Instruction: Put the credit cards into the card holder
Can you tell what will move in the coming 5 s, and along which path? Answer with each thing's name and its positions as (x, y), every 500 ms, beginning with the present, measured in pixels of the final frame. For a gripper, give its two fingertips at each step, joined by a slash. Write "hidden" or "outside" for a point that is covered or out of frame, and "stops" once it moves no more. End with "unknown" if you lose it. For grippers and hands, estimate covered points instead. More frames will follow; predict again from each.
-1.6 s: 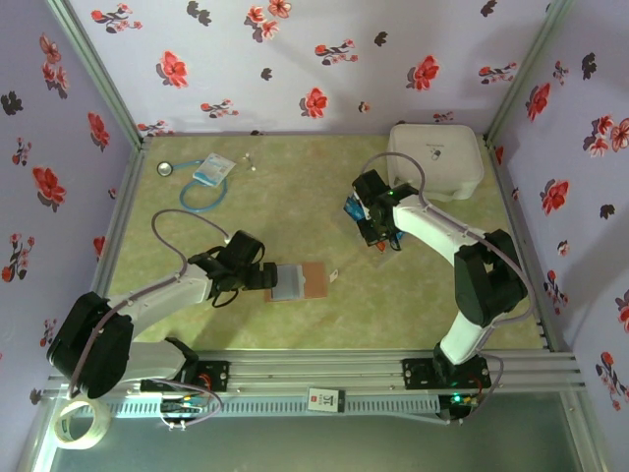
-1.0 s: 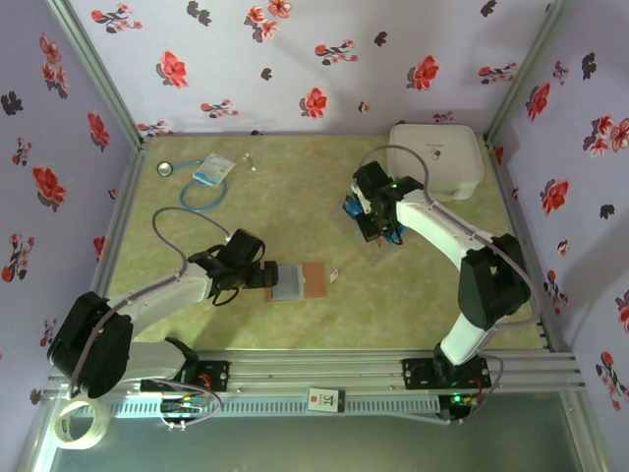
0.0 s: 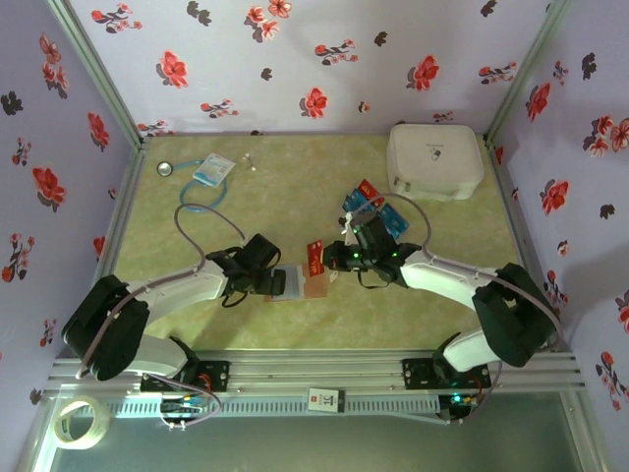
red credit card: (316, 258) (314, 261) (313, 265) (312, 267) (309, 265) (304, 266) (302, 269) (300, 271) (300, 274) stops
robot's right gripper: (323, 257)/(323, 257) (319, 264)/(319, 264) (320, 266)/(320, 266) (320, 267)/(320, 267) (316, 263)/(316, 263) (312, 266)/(312, 266) (310, 270)/(310, 270) (308, 272)/(308, 272) (308, 274)/(308, 274) stops

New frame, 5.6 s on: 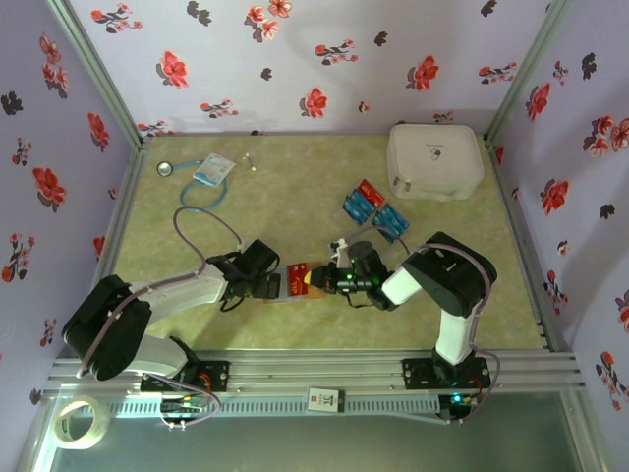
red credit card: (298, 279) (295, 280) (293, 281) (293, 282) (293, 283) (293, 283) (292, 283) (290, 284) (286, 284) stops
robot's left gripper: (236, 281)/(271, 284) (236, 281)/(271, 284) (236, 281)/(271, 284) (226, 275)/(261, 274) (219, 283)/(254, 281) (217, 289)/(252, 288) (219, 286)/(254, 286) stops
robot's right gripper: (306, 280)/(306, 280) (307, 281)/(307, 281) (301, 282)/(301, 282) (294, 277)/(304, 280) (306, 267)/(314, 267) (309, 277)/(310, 277) (304, 281)/(305, 281) (297, 283)/(297, 282) (287, 285)/(287, 285) (296, 272)/(296, 272) (294, 275)/(295, 275)

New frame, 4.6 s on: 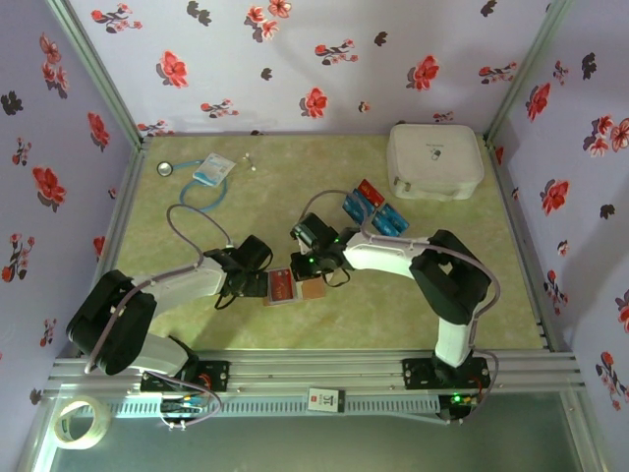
robot's left gripper: (222, 284)/(257, 285) (222, 284)/(257, 285) (223, 284)/(257, 285) (223, 284)/(258, 285) (223, 284)/(258, 285) (223, 284)/(258, 285) (223, 282)/(258, 283) (234, 271)/(268, 268) (249, 280)/(280, 277) (255, 281)/(286, 278) (259, 272)/(288, 268)
robot's right gripper: (296, 273)/(297, 273) (292, 274)/(293, 274) (285, 277)/(285, 277) (293, 267)/(293, 267) (294, 275)/(295, 275) (289, 277)/(289, 277) (287, 276)/(292, 275) (319, 264)/(335, 263) (330, 272)/(331, 272) stops

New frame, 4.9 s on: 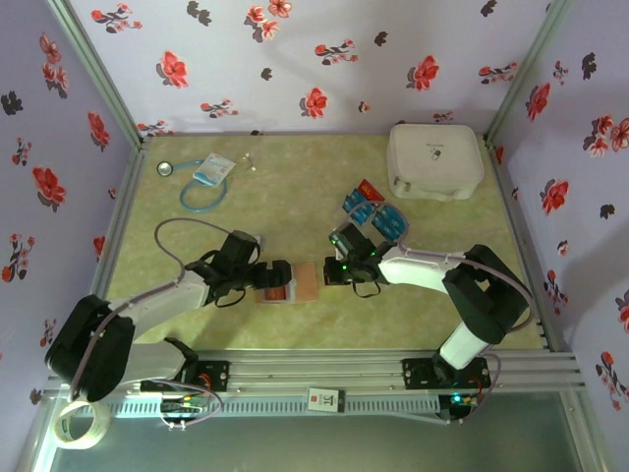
robot's left gripper: (257, 276)/(287, 272) (276, 263)/(305, 260) (294, 263)/(320, 256) (293, 268)/(317, 257) (277, 258)/(302, 246) (241, 251)/(266, 235) (235, 264)/(264, 253) (251, 267)/(283, 265) (259, 269)/(291, 270) (255, 270)/(287, 271) (253, 269)/(286, 271)
robot's right gripper: (328, 275)/(328, 275) (328, 276)/(328, 276) (327, 273)/(327, 273) (323, 271)/(330, 271) (320, 266)/(328, 266) (283, 281)/(286, 280) (304, 285)/(304, 285) (306, 286)/(306, 286) (305, 286)/(305, 286) (307, 283)/(310, 282) (321, 265)/(332, 264)

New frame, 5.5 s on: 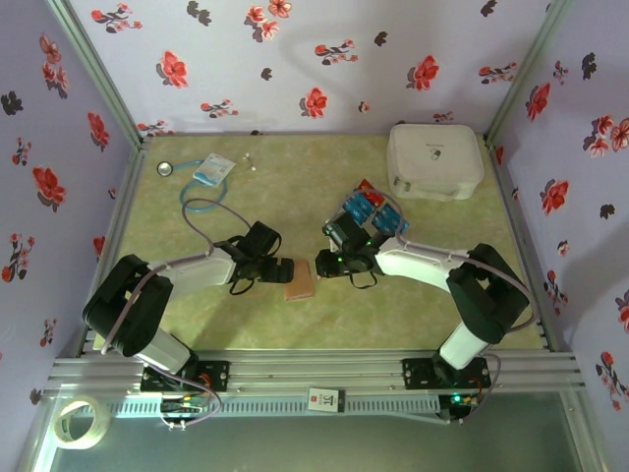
robot's right gripper: (321, 268)/(329, 267) (322, 268)/(322, 268) (304, 271)/(304, 271) (299, 274)/(299, 274) stops

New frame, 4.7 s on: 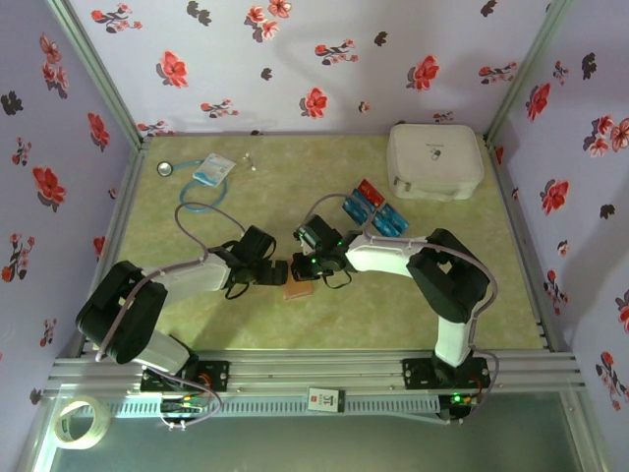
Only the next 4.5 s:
robot's right gripper: (296, 275)/(296, 275) (297, 274)/(297, 274) (297, 273)/(297, 273) (299, 267)/(299, 267) (304, 262)/(304, 262) (297, 268)/(297, 268) (297, 269)/(297, 269) stops

